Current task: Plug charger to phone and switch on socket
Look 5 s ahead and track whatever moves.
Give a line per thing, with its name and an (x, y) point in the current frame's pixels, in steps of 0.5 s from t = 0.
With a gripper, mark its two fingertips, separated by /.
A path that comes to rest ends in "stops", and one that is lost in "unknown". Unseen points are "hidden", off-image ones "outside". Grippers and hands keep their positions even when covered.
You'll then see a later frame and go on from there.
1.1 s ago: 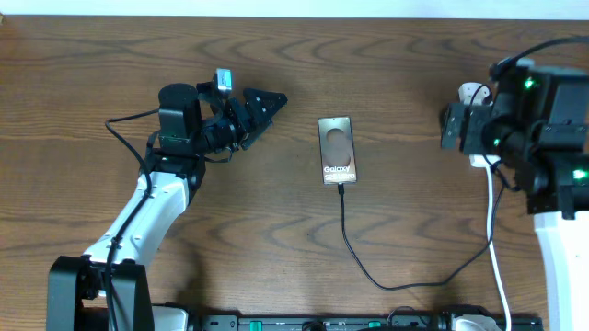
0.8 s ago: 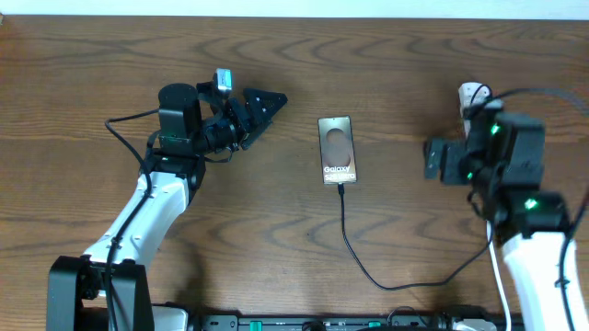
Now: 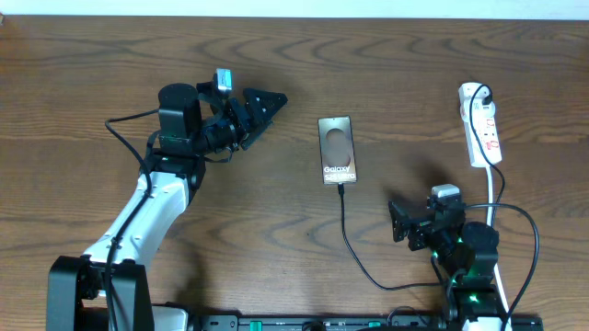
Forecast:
robot's left gripper: (270, 116)/(285, 98) (270, 116)/(285, 98) (270, 117)/(285, 98) (270, 116)/(285, 98) (270, 117)/(285, 98) (270, 117)/(285, 98) (270, 117)/(285, 98) (255, 130)/(272, 114) (208, 206)/(236, 179) (185, 179)/(223, 171) (174, 181)/(219, 184)
robot's right gripper: (390, 203)/(430, 193) (389, 213)/(428, 203) (396, 202)/(439, 188) (399, 201)/(445, 184) stops

